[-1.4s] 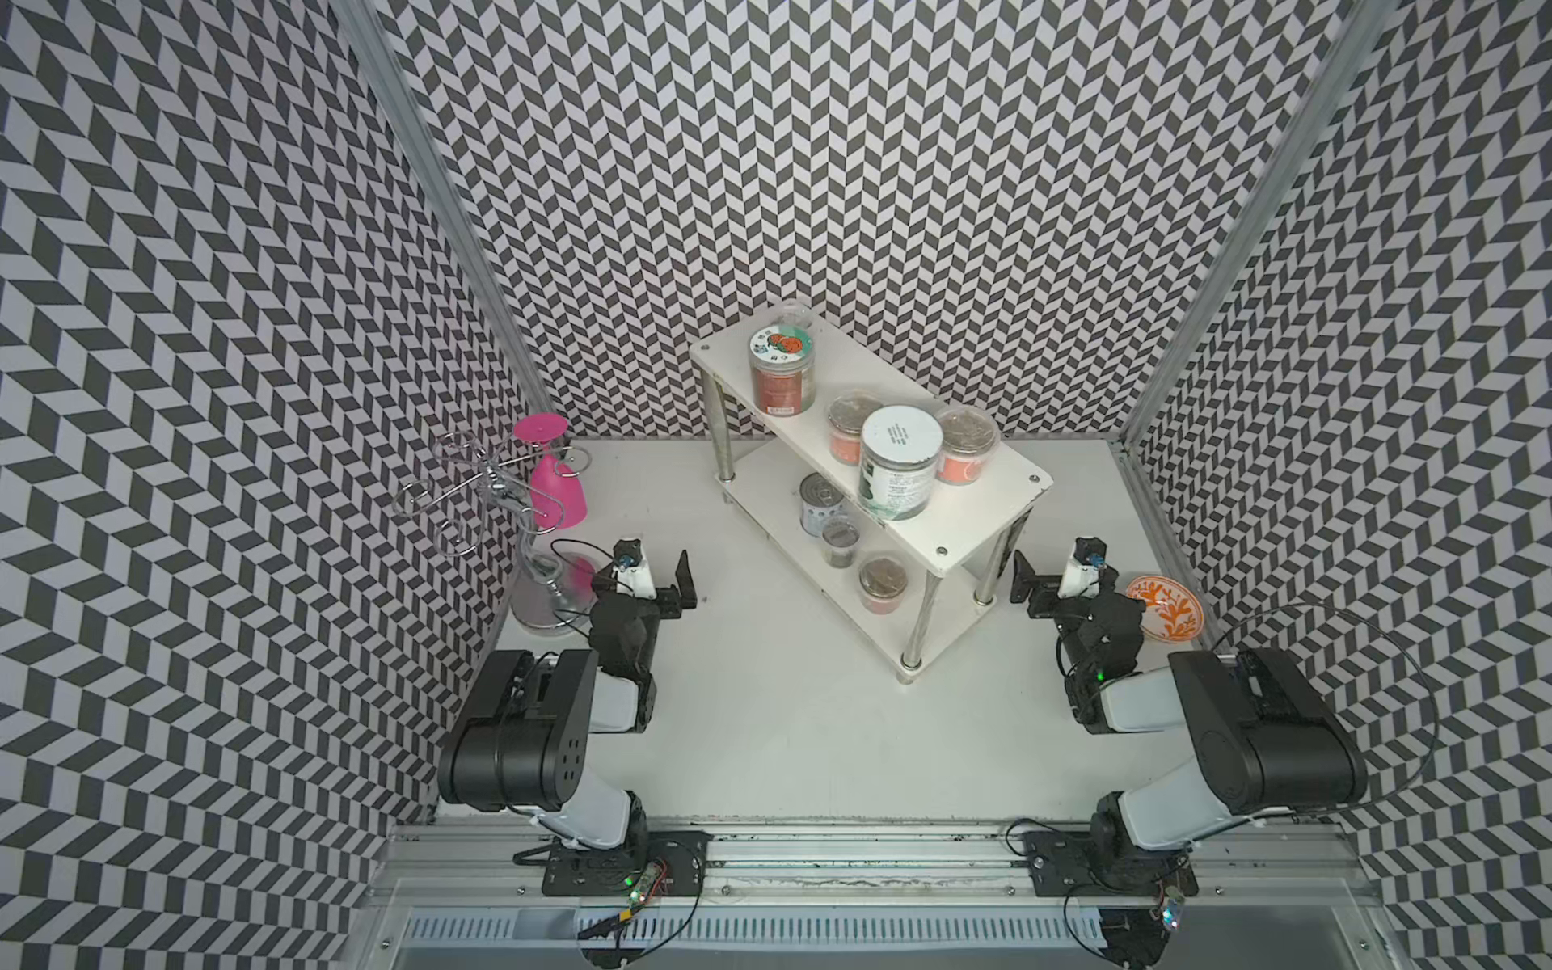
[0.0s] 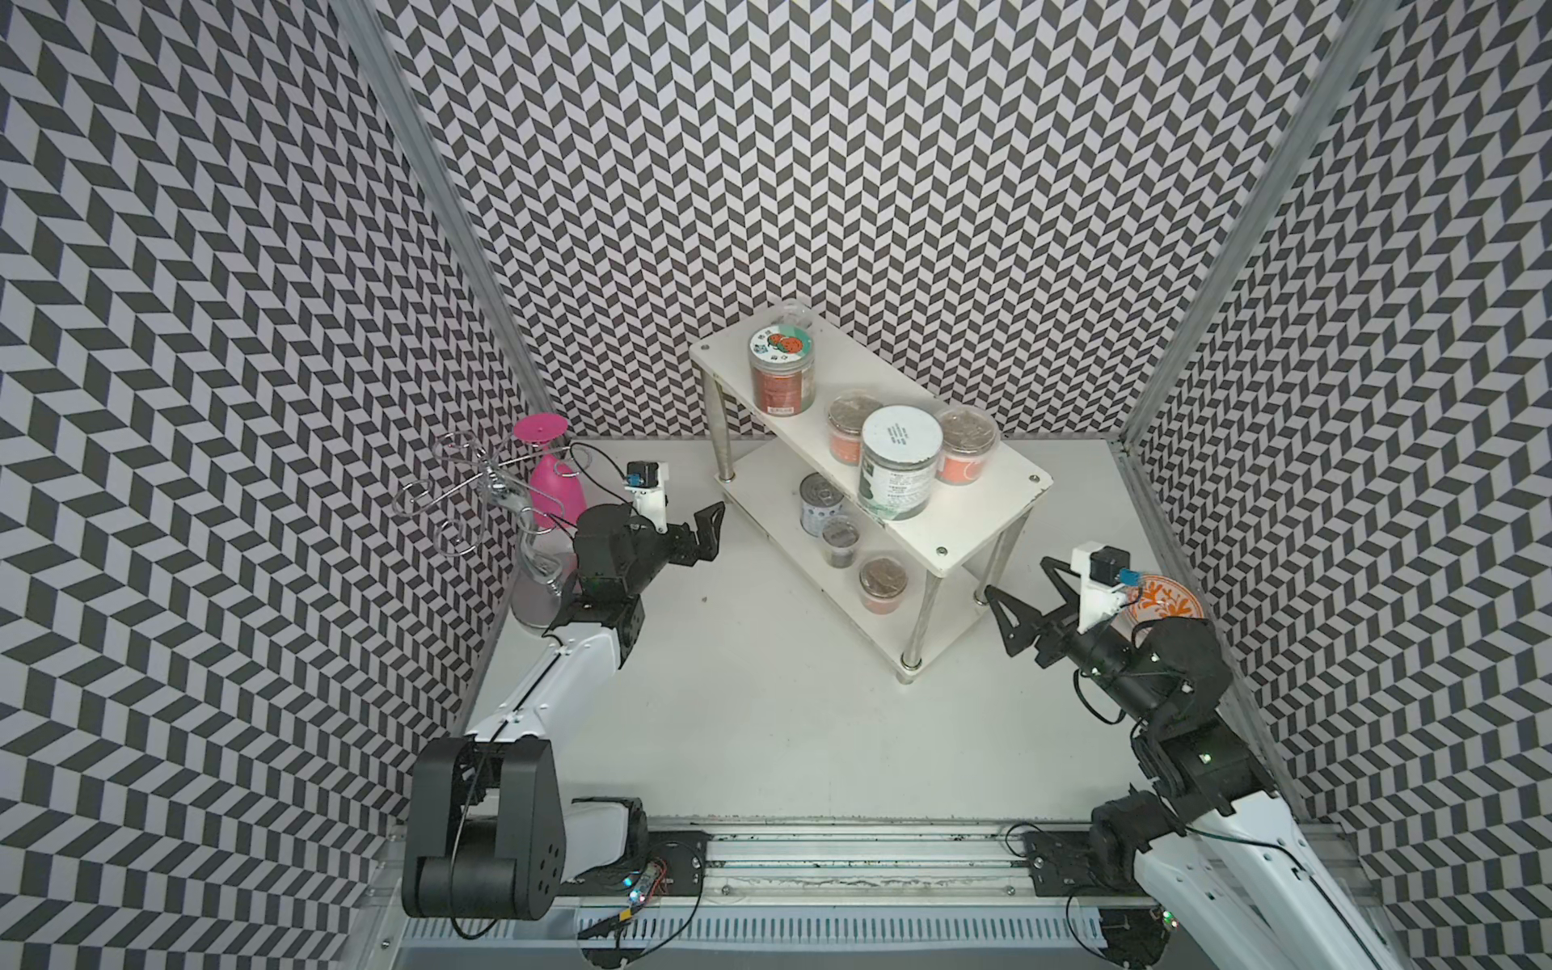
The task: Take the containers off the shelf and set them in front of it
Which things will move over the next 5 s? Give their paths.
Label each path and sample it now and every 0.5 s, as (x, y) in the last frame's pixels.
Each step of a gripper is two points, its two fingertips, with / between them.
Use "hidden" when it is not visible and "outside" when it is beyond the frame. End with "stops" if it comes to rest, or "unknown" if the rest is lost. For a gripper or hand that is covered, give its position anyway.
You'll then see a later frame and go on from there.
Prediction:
white two-tier shelf: (866, 485) (866, 485) (866, 485) (868, 483) (872, 481) (879, 476) (888, 473) (892, 471) (894, 467) (875, 458) (868, 447)
jar with colorful picture lid: (781, 371) (781, 371) (781, 371) (783, 369) (787, 369) (798, 374) (812, 380) stops
clear tub of orange seeds: (854, 429) (854, 429) (854, 429) (856, 427) (862, 425) (881, 426) (903, 423) (913, 420) (920, 416) (916, 405) (917, 388)
large white-lidded canister: (900, 463) (900, 463) (900, 463) (902, 461) (912, 457) (938, 454) (965, 450) (978, 445) (987, 436) (987, 415) (987, 390)
labelled tub of orange-red seeds: (965, 446) (965, 446) (965, 446) (965, 444) (975, 438) (993, 431) (1012, 420) (1022, 413) (1025, 404) (1012, 383) (995, 358)
small clear cup of tan seeds: (839, 543) (839, 543) (839, 543) (841, 543) (845, 541) (858, 539) (871, 536) (877, 534) (882, 532) (879, 525) (878, 512)
clear tub of reddish-brown seeds: (880, 582) (880, 582) (880, 582) (883, 582) (891, 578) (906, 575) (925, 569) (935, 566) (940, 559) (939, 542) (936, 518)
robot's left gripper: (668, 499)/(723, 506) (679, 501)/(731, 507) (679, 502)/(731, 507) (679, 498)/(731, 503) (679, 474)/(731, 480) (679, 450)/(727, 463) (707, 436)/(736, 450) (728, 444)/(740, 451) (733, 447)/(739, 451) (719, 466)/(726, 470) (713, 480)/(721, 483)
robot's right gripper: (984, 589)/(1037, 563) (896, 643)/(944, 610) (897, 614)/(939, 602) (908, 594)/(938, 588) (924, 590)/(942, 586) (953, 582)/(968, 580) (988, 571)/(999, 570) (999, 565)/(1008, 564) (1008, 555)/(1016, 554) (1017, 528)/(1024, 526) (1017, 488)/(1024, 487)

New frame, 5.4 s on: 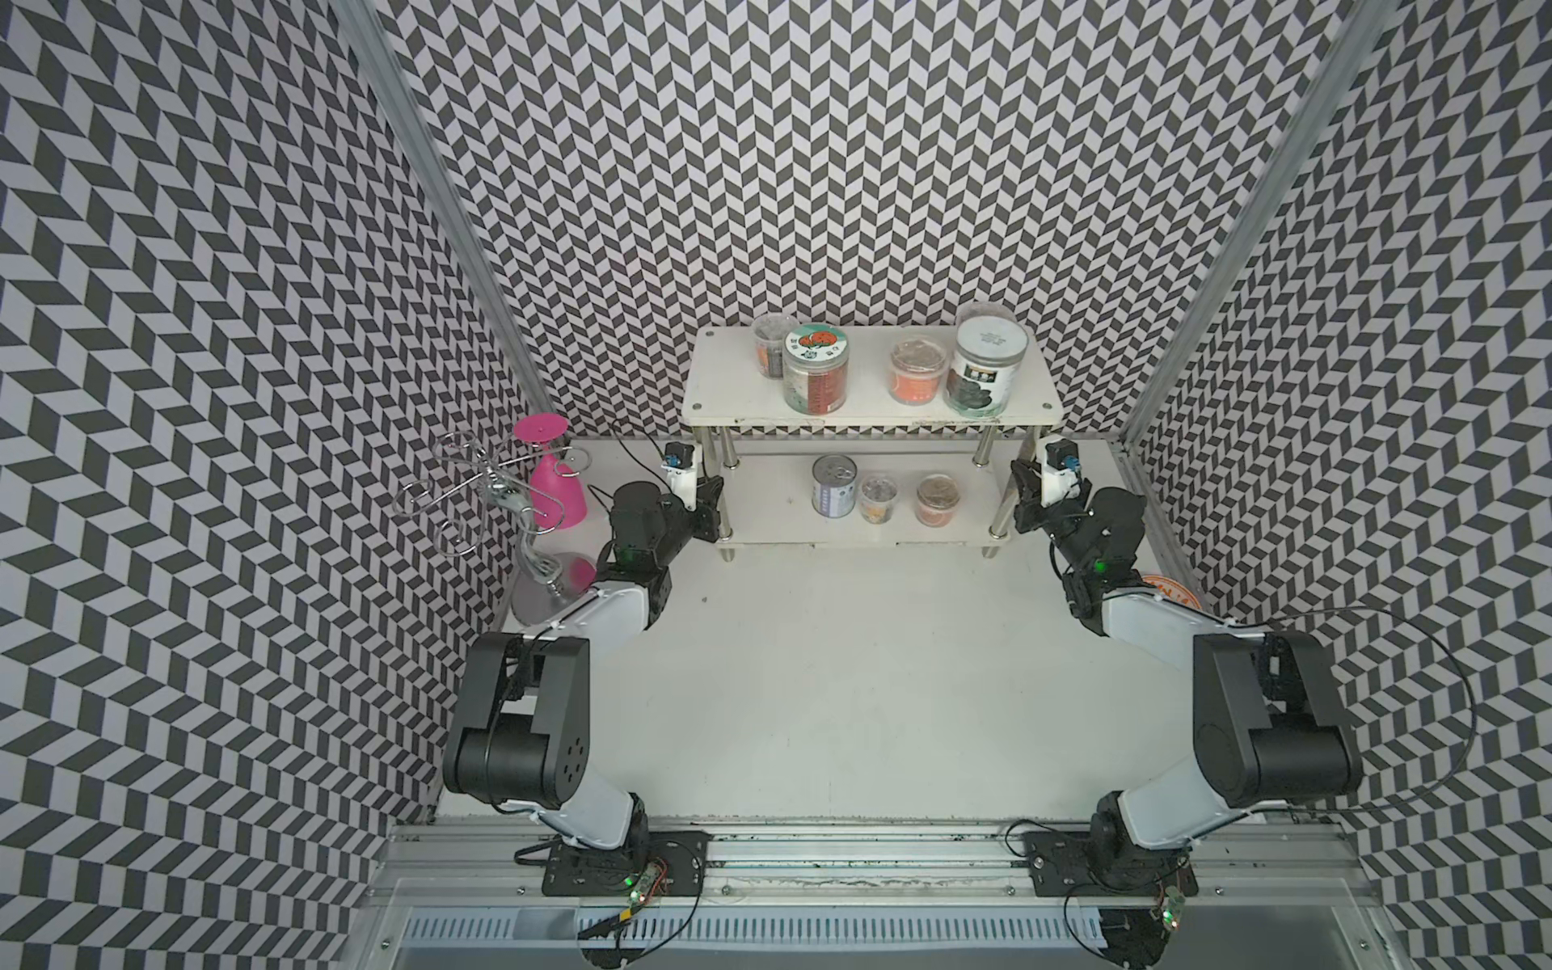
jar with colorful picture lid: (815, 369) (820, 358) (822, 354) (822, 354) (822, 354) (822, 354) (822, 354) (823, 354) (826, 354) (828, 364) (810, 426)
robot's left gripper: (717, 480)/(724, 482) (723, 463)/(731, 465) (721, 465)/(739, 471) (700, 454)/(740, 465) (690, 463)/(746, 475) (725, 414)/(786, 430) (780, 353)/(845, 368) (792, 339)/(857, 352) (797, 341)/(858, 354) (802, 343)/(859, 358) (782, 397)/(843, 418)
robot's right gripper: (1015, 463)/(1022, 460) (1016, 454)/(1023, 452) (1012, 456)/(1033, 449) (1019, 459)/(1071, 444) (1004, 496)/(1059, 466) (958, 529)/(995, 487) (922, 541)/(957, 499) (925, 531)/(964, 491) (926, 525)/(967, 484) (931, 515)/(974, 474) (936, 500)/(981, 458)

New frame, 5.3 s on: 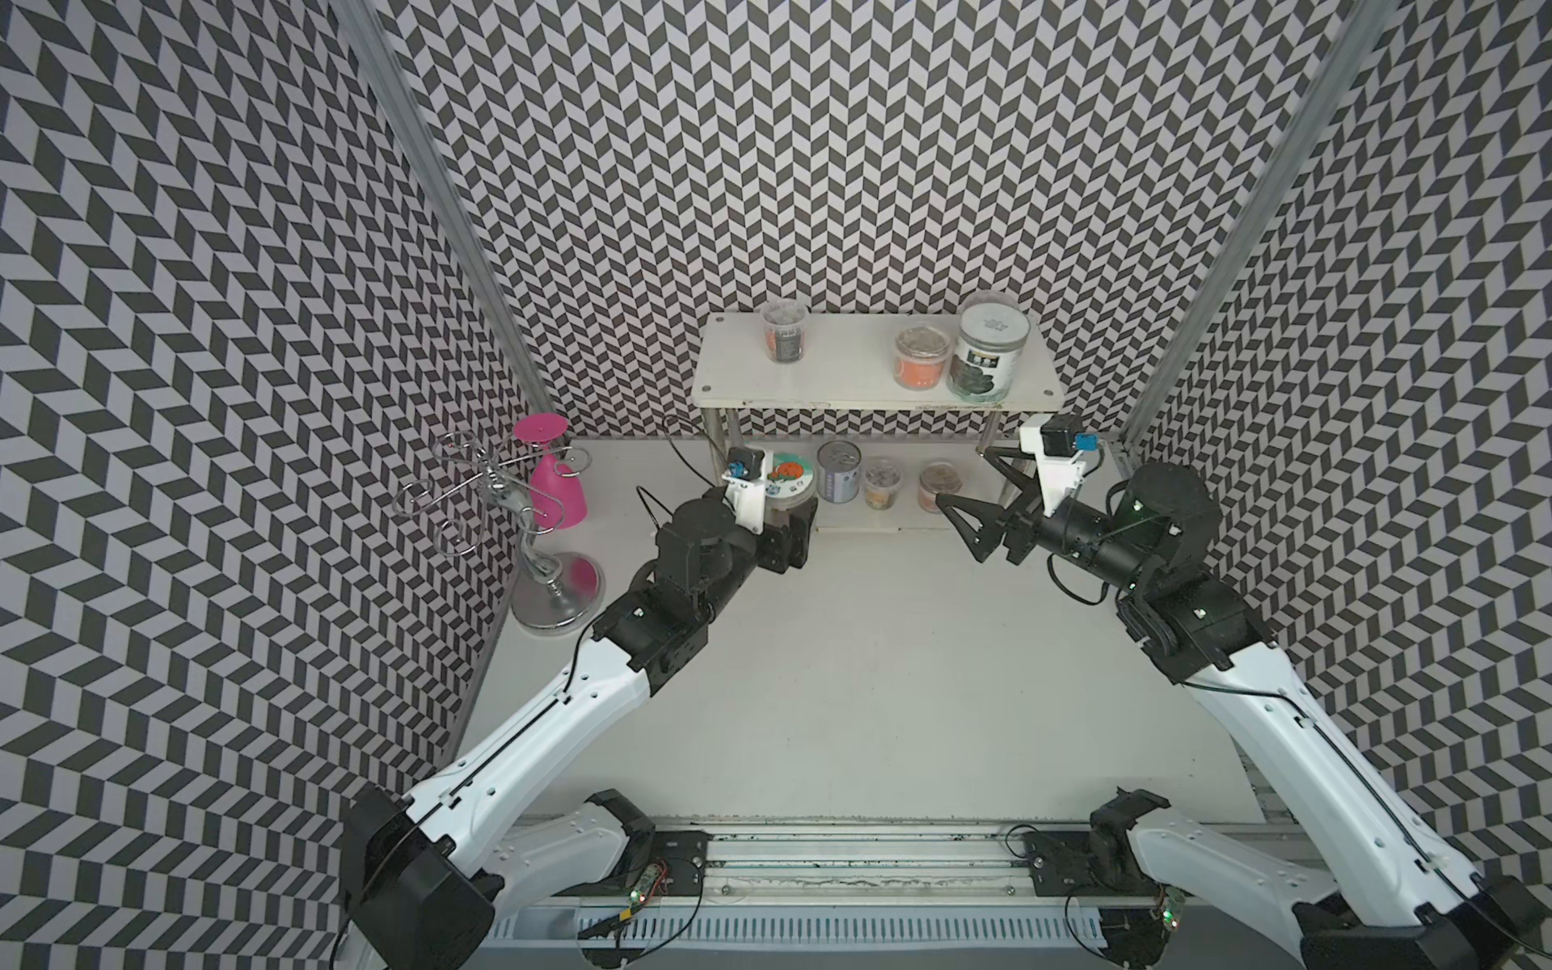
jar with colorful picture lid: (786, 497) (768, 581) (752, 599) stops
clear cup of dark seeds: (783, 332) (783, 332) (783, 332) (783, 332) (783, 332) (783, 332) (783, 332) (784, 332) (786, 332) (786, 332) (804, 430)
robot's left gripper: (757, 484)/(814, 501) (740, 573)/(791, 582) (727, 595)/(776, 601) (723, 593)/(781, 599) (702, 563)/(766, 566) (703, 390)/(777, 401) (749, 319)/(815, 334) (753, 309)/(817, 321) (763, 309)/(815, 320) (769, 310)/(814, 320) (770, 338)/(818, 352)

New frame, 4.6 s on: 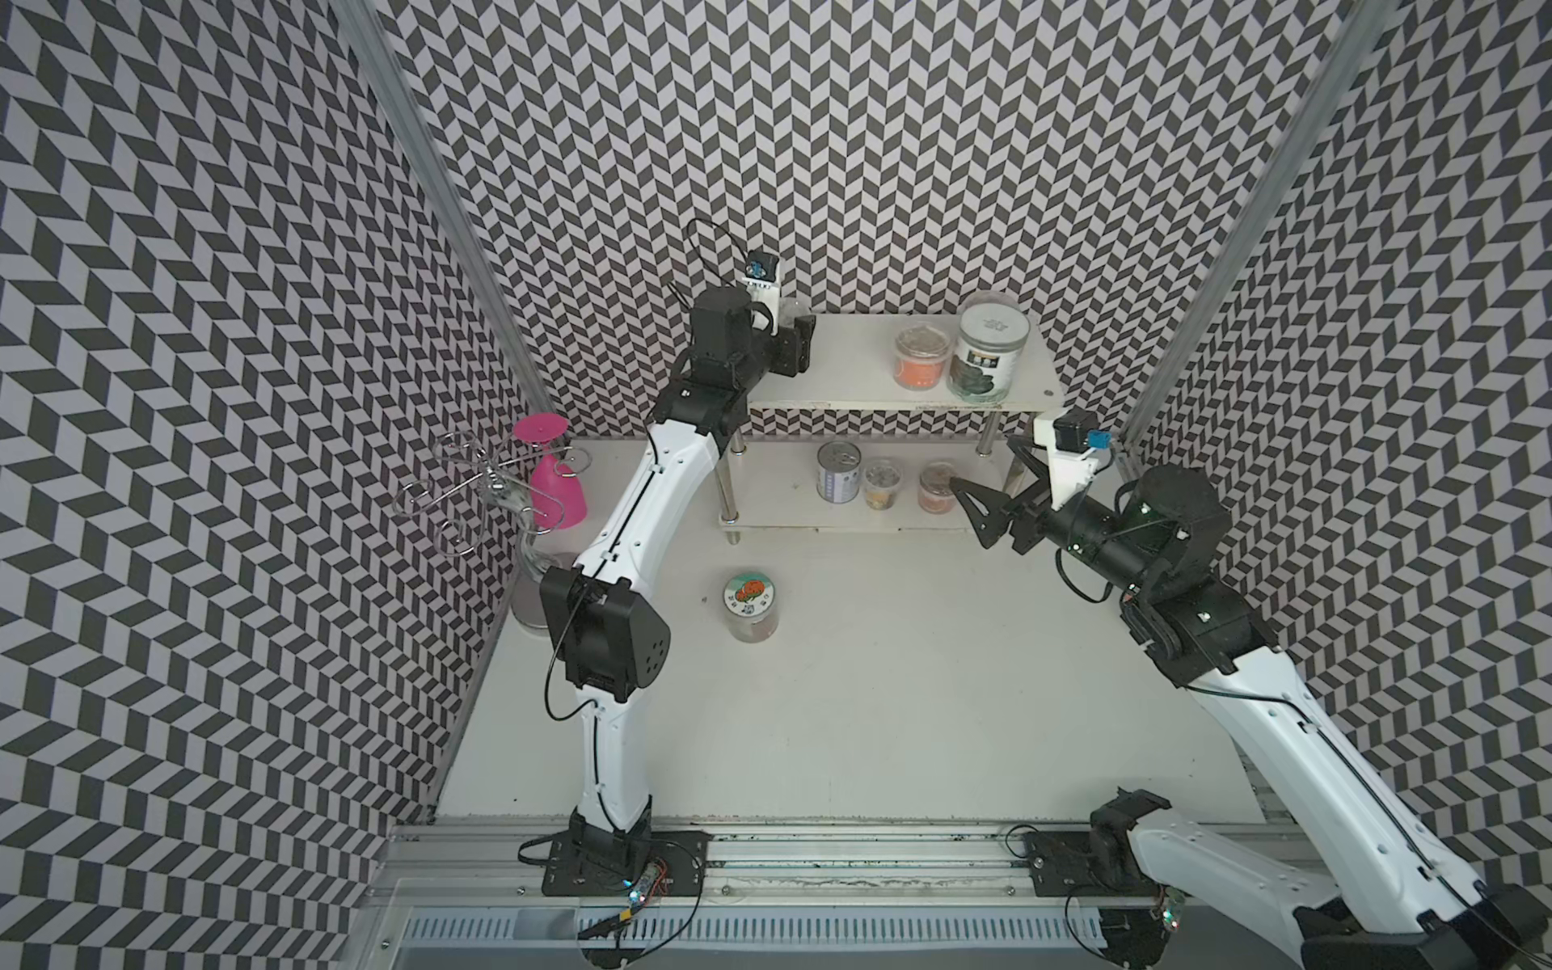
clear cup of dark seeds: (786, 332) (807, 445) (826, 552) (835, 617) stops
robot's left gripper: (769, 310)/(814, 319) (774, 349)/(823, 364) (816, 541)/(859, 562) (824, 594)/(863, 612) (822, 599)/(861, 615) (821, 593)/(865, 608) (811, 598)/(863, 615) (807, 573)/(866, 590) (810, 525)/(874, 547) (799, 508)/(860, 533) (793, 507)/(854, 532)
robot's right gripper: (952, 480)/(1006, 442) (952, 480)/(1006, 441) (960, 479)/(1016, 439) (965, 480)/(1023, 441) (968, 479)/(1028, 441) (975, 479)/(1034, 443) (974, 483)/(1033, 447) (974, 484)/(1031, 447) (945, 463)/(1001, 432) (869, 389)/(937, 383) (871, 364)/(940, 369)

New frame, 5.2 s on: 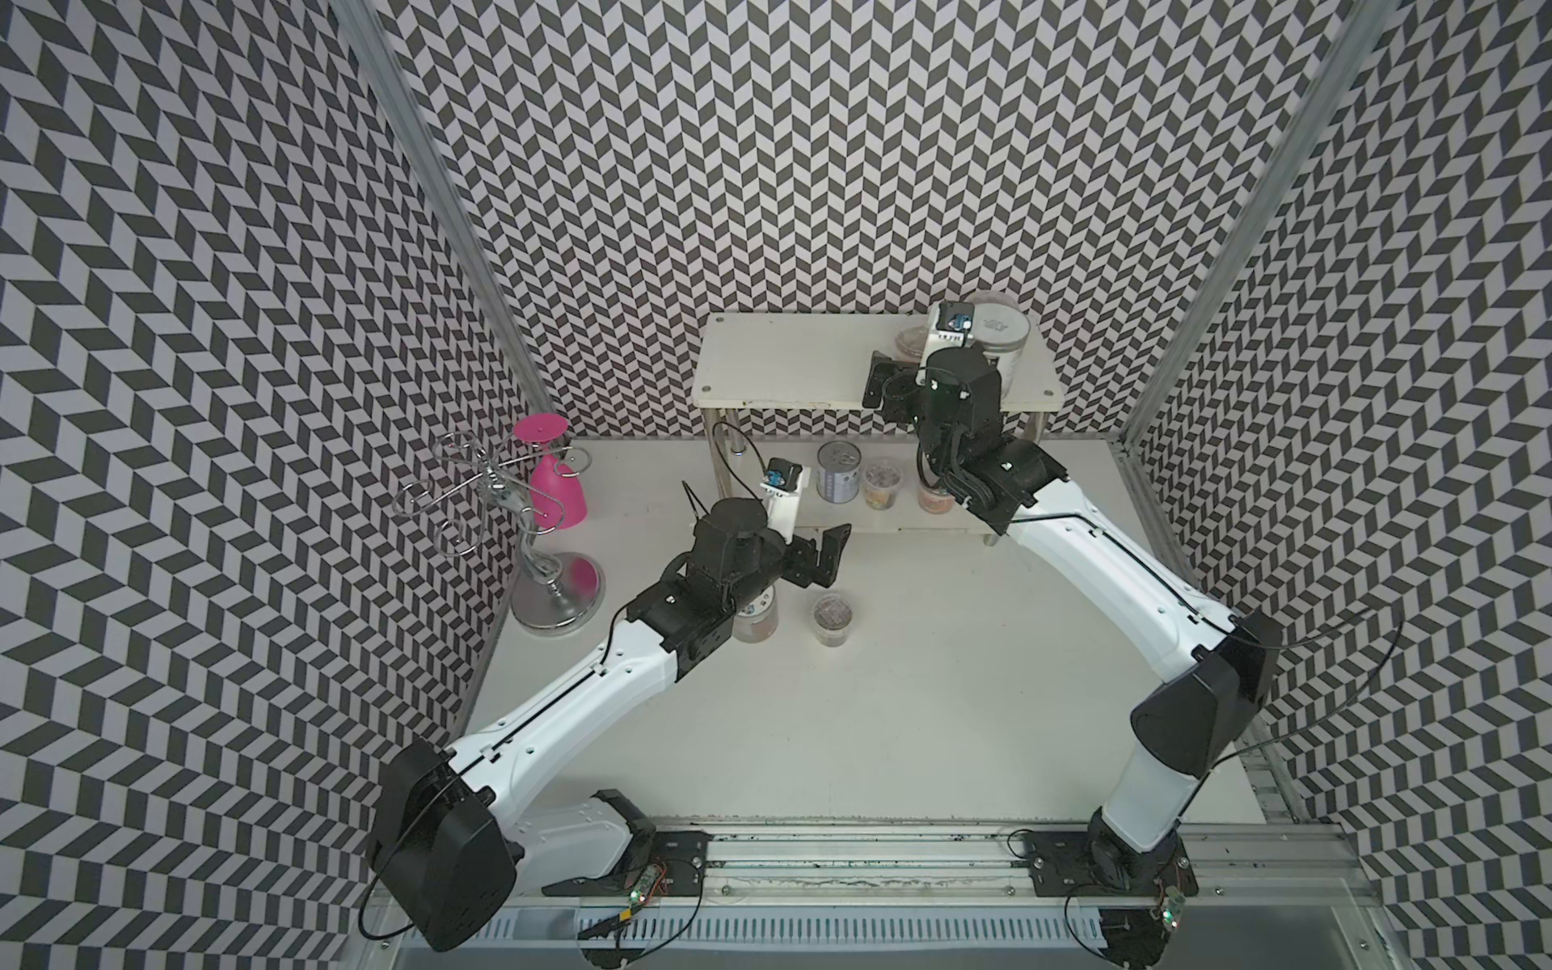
clear tub of orange seeds: (922, 356) (920, 356) (917, 353) (917, 352) (923, 364) (924, 424) (932, 548) (929, 618) (916, 622) stops
robot's right gripper: (878, 354)/(947, 361) (885, 342)/(952, 348) (892, 333)/(951, 337) (892, 330)/(947, 332) (893, 351)/(946, 347) (891, 422)/(943, 406) (897, 560)/(941, 538) (907, 618)/(948, 604) (892, 622)/(932, 610) stops

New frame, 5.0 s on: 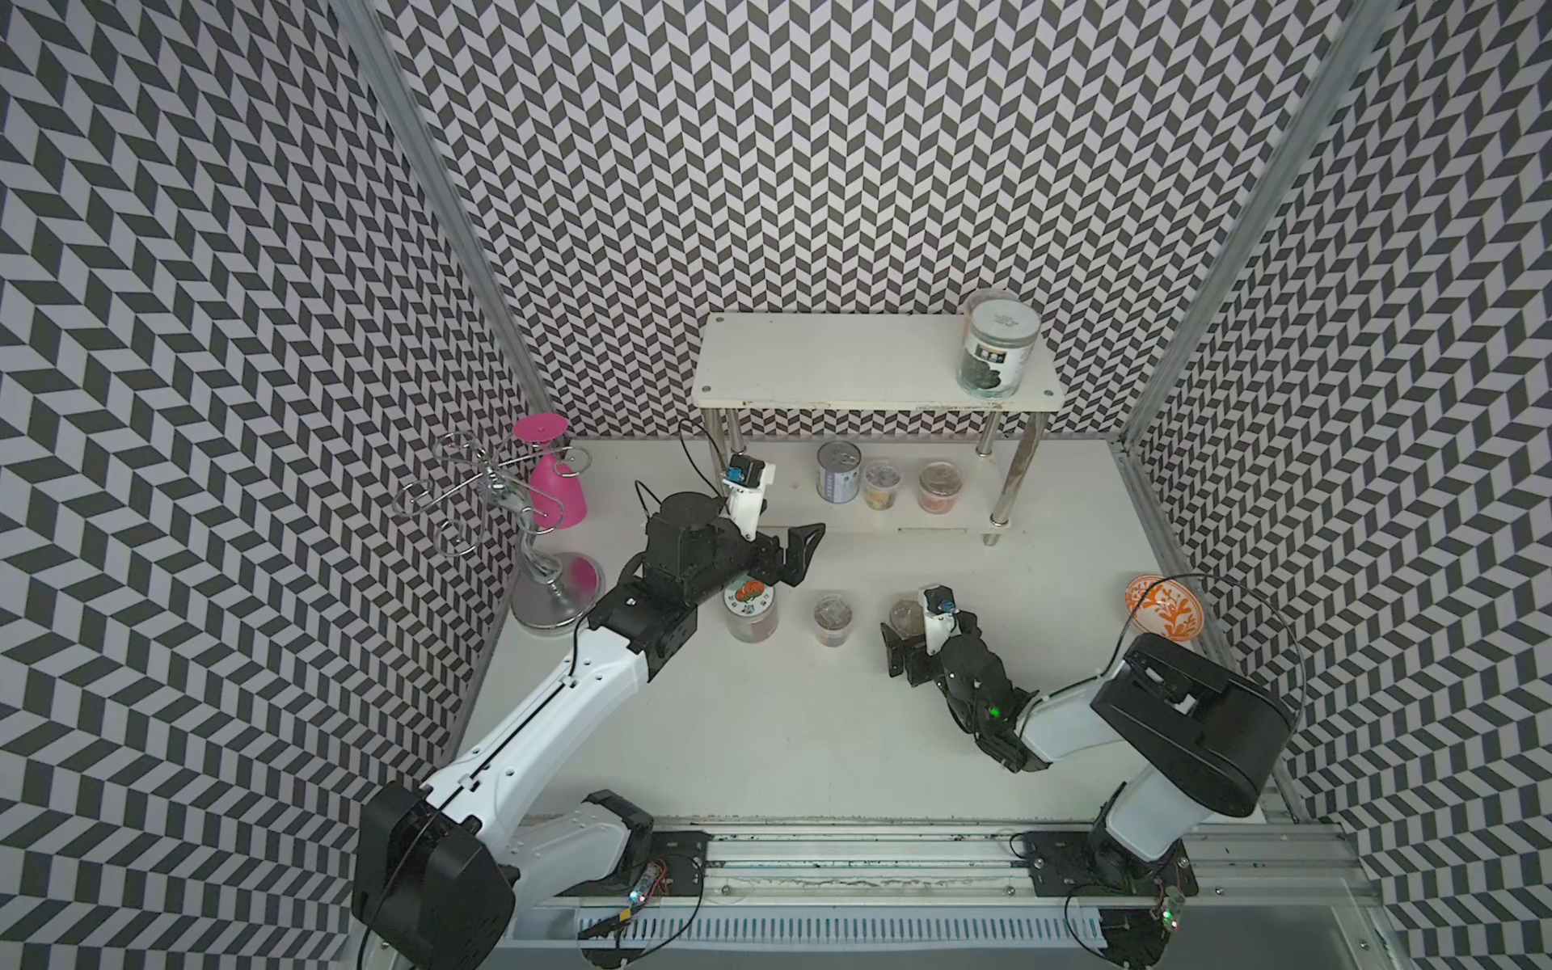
large white-lidded canister: (999, 349) (999, 349) (999, 349) (999, 349) (999, 349) (997, 347) (997, 362) (969, 480) (979, 562) (992, 605) (994, 604)
robot's right gripper: (883, 625)/(938, 608) (908, 642)/(963, 623) (936, 560)/(998, 544) (975, 396)/(1048, 376) (971, 358)/(1038, 340) (970, 338)/(1027, 320) (966, 350)/(1022, 327) (940, 479)/(989, 438) (953, 597)/(1003, 585) (971, 595)/(1024, 600) (971, 587)/(1027, 594)

